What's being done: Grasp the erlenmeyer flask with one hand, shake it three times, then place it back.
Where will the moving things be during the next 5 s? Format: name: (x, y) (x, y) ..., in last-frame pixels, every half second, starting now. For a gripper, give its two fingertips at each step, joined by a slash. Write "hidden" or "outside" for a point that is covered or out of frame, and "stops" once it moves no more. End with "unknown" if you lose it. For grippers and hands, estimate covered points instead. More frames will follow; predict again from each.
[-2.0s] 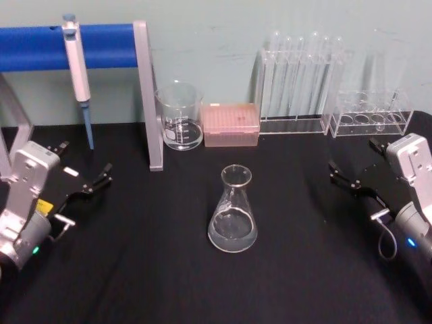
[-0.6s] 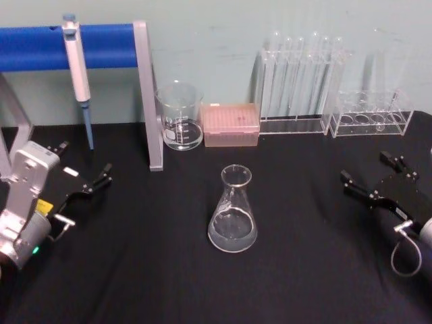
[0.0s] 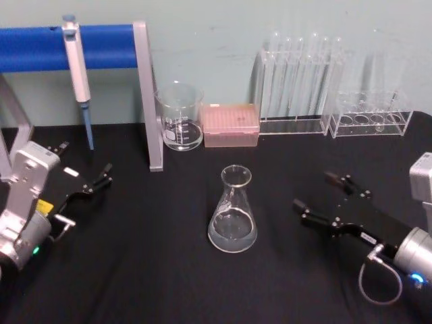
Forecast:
robot's right gripper: (299, 204)/(330, 177) (263, 214)/(288, 183) (244, 213)/(267, 182) (231, 207)/(253, 178) (223, 204)/(245, 174) (220, 202)/(241, 173) (220, 202)/(243, 172) (221, 201)/(243, 172) (222, 199)/(241, 174) (226, 193)/(237, 179) (226, 193)/(236, 179)

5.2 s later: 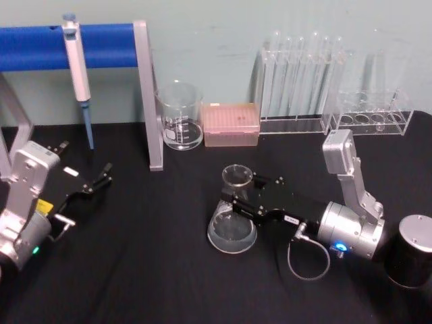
glass erlenmeyer flask: (233, 214) (240, 188) (266, 142) (298, 136) (269, 144) (238, 155) (198, 175) (244, 148) (326, 129) (301, 129) (248, 146)
robot's right gripper: (227, 192)/(237, 179) (236, 165)/(248, 154) (266, 116)/(282, 108) (300, 109)/(318, 105) (292, 114)/(311, 109) (229, 132)/(244, 121) (192, 152)/(206, 137) (243, 122)/(260, 111) (325, 103)/(344, 97) (302, 103)/(320, 96) (223, 125)/(238, 113)

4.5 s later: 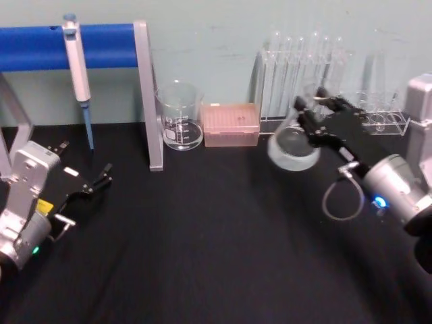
glass erlenmeyer flask: (301, 129) (248, 146) (213, 157) (268, 140) (311, 132) (279, 142) (234, 161) (234, 167) (234, 179) (235, 194) (234, 203)
robot's right gripper: (302, 103)/(320, 96) (223, 125)/(238, 113) (203, 134)/(218, 121) (265, 112)/(282, 103) (326, 104)/(344, 99) (271, 115)/(288, 107) (229, 136)/(244, 125) (230, 141)/(245, 130) (228, 154)/(242, 142) (227, 174)/(240, 162) (226, 182)/(239, 169)

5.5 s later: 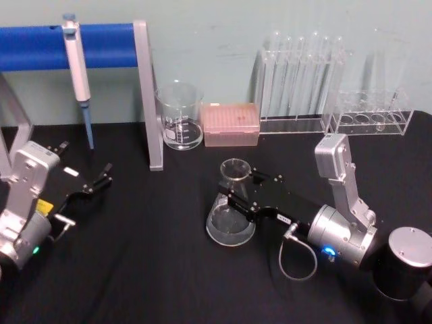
robot's right gripper: (225, 185)/(237, 172) (225, 188)/(237, 175) (224, 188)/(236, 176) (224, 188)/(237, 176) (220, 193)/(239, 174) (217, 197)/(244, 170) (217, 198)/(244, 170) (234, 214)/(260, 185) (277, 207)/(307, 185) (303, 149)/(342, 132) (310, 136)/(351, 122)

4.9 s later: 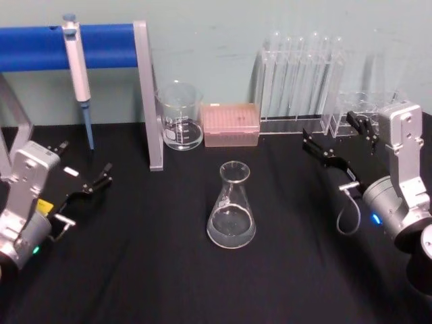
robot's right gripper: (310, 132)/(352, 118) (308, 161)/(347, 149) (306, 171)/(344, 159) stops

